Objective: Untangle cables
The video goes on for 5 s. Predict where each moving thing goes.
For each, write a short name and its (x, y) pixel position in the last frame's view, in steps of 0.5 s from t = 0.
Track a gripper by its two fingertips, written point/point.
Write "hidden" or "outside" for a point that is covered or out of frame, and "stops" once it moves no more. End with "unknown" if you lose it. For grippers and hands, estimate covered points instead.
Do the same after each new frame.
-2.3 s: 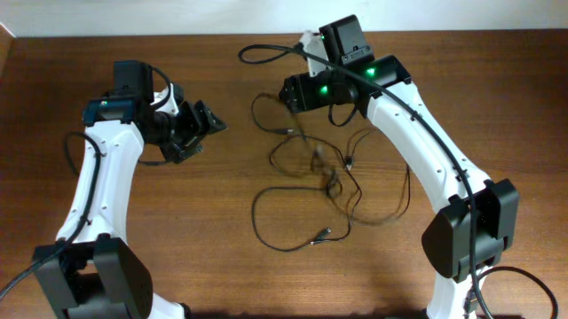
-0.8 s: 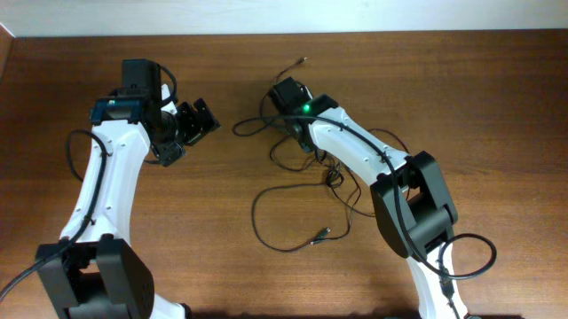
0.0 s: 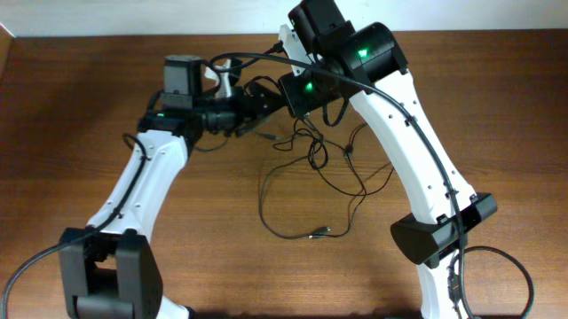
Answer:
black cable with small plug: (324, 151) (327, 152) (333, 93) (466, 99) (526, 104) (537, 108) (546, 106) (547, 90) (552, 102) stops
thin black cable: (337, 179) (335, 179) (321, 161) (282, 166) (254, 168) (234, 168) (217, 168) (217, 168) (220, 167) (235, 161) (269, 155)
long black USB cable: (300, 182) (297, 182) (284, 135) (205, 147) (174, 160) (176, 172) (178, 182) (182, 185) (188, 180) (216, 152) (238, 102)
robot's left gripper: (267, 116)/(285, 102) (298, 103)/(298, 103) (212, 108)/(212, 108) (129, 103)/(129, 103) (79, 140)/(79, 140) (140, 131)/(140, 131) (154, 130)/(154, 130) (155, 135)/(155, 135) (156, 138)/(156, 138) (215, 104)/(215, 104) (216, 19)/(216, 19)
robot's right gripper: (290, 100)/(290, 100) (286, 107)/(287, 107) (407, 65)/(407, 65) (538, 69)/(538, 69) outside outside outside outside (535, 77)/outside (456, 72)/(493, 98) (334, 98)/(370, 108)

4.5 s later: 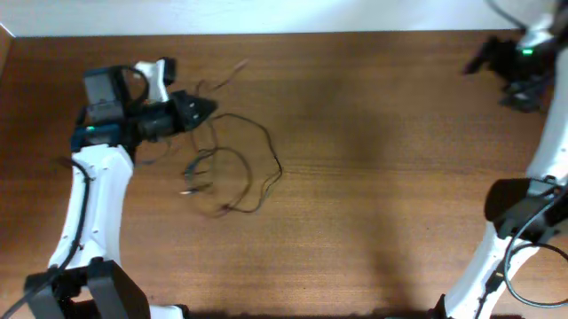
thin black cable: (235, 161) (269, 155) (268, 155) (260, 159) (295, 161) (290, 167) (283, 170) stops
long black USB cable: (216, 152) (238, 102) (235, 93) (238, 111) (265, 129) (277, 186) (278, 215) (262, 214) (257, 211) stops
robot's left gripper: (215, 104)/(215, 104) (216, 19)/(216, 19) (217, 8)/(217, 8) (207, 10)/(207, 10) (106, 70)/(106, 70) (176, 128)/(176, 128) (153, 161)/(179, 144) (162, 178)/(195, 150) (121, 201)/(141, 162) stops
robot's right gripper: (456, 72)/(493, 98) (334, 98)/(370, 108) (279, 145)/(306, 164) (270, 187)/(270, 188) (428, 152)/(428, 152) (426, 168)/(454, 191) (329, 160)/(366, 173) (301, 155)/(339, 149) (225, 207)/(243, 197) (215, 200)/(227, 189) (215, 199)/(225, 190)

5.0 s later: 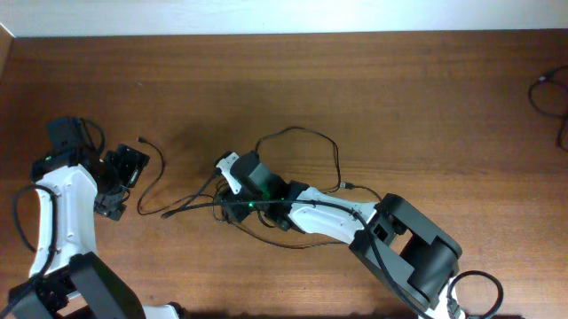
thin black cable: (282, 170) (291, 165) (296, 171) (313, 163) (325, 152) (328, 151) (330, 151) (334, 150) (349, 150) (392, 155) (468, 168)
long black USB cable: (257, 211) (276, 199) (301, 199) (323, 176) (339, 159) (344, 162) (346, 164) (350, 169) (340, 178) (299, 181) (264, 176)
robot's left gripper: (124, 204)/(143, 164) (145, 193)/(167, 157) (252, 155)/(271, 155) (244, 166)/(250, 164) (238, 167)/(253, 160) (301, 157)/(320, 151) (326, 158)/(340, 147) (341, 154)/(341, 154) (309, 179)/(309, 179) (218, 190)/(218, 190) (200, 182)/(200, 182)
robot's right gripper: (215, 199)/(225, 190) (245, 178)/(245, 178) (275, 155)/(276, 155) (284, 146)/(284, 146) (347, 113)/(347, 113) (347, 114)/(347, 114) (347, 114)/(347, 114) (348, 117)/(348, 117) (371, 109)/(371, 109) (490, 124)/(490, 124) outside

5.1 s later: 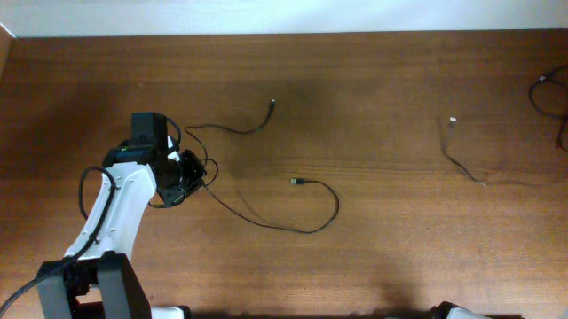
thin black cable: (484, 170) (531, 220) (532, 218) (524, 220) stops
long black USB cable: (257, 175) (257, 175) (257, 175) (273, 166) (294, 156) (288, 161) (288, 160) (327, 127) (416, 59) (479, 44) (453, 82)
robot's left gripper: (200, 182)/(200, 182) (200, 182)/(200, 182) (200, 182)/(200, 182) (218, 149)/(218, 149) (242, 143)/(273, 127) (132, 155)/(169, 127) (84, 222)/(104, 176) (88, 229)/(108, 183) stops
robot's right gripper: outside outside (554, 207)/(566, 218) (493, 168)/(526, 201) (405, 140)/(445, 165) (293, 146)/(332, 145) (250, 168)/(269, 150) (296, 150)/(296, 150) (492, 15)/(492, 15) outside (512, 23)/(512, 23)

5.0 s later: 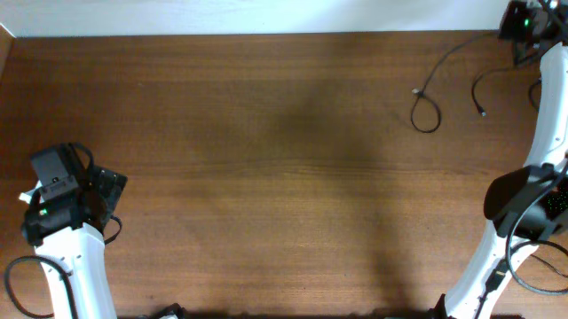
long black USB cable: (453, 82) (433, 102) (439, 110) stops
robot's left gripper: (88, 229)/(108, 183) (88, 229)/(108, 183) (88, 229)/(108, 184) (88, 229)/(108, 183) (120, 175)/(151, 144) (156, 166)/(206, 166) stops
robot's right gripper: (512, 23)/(512, 23) (450, 75)/(451, 75) (463, 65)/(504, 77) (543, 10)/outside (529, 53)/outside (485, 119)/(546, 131) (476, 149)/(535, 163) (468, 183)/(531, 184) (427, 211)/(480, 202) (417, 201)/(467, 186) (410, 193)/(457, 176)

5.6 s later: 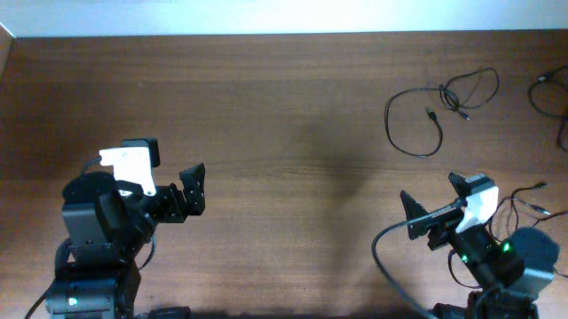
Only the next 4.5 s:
robot's left gripper: (154, 167)/(204, 166) (154, 168)/(204, 166) (154, 168)/(204, 166) (154, 167)/(204, 166) (154, 168)/(204, 166) (153, 169)/(203, 168) (146, 223)/(203, 231) (170, 192)/(219, 202) (173, 190)/(220, 201) (166, 192)/(214, 199)
robot's right gripper: (403, 192)/(447, 175) (403, 194)/(453, 177) (403, 195)/(450, 184) (419, 192)/(468, 190) stops

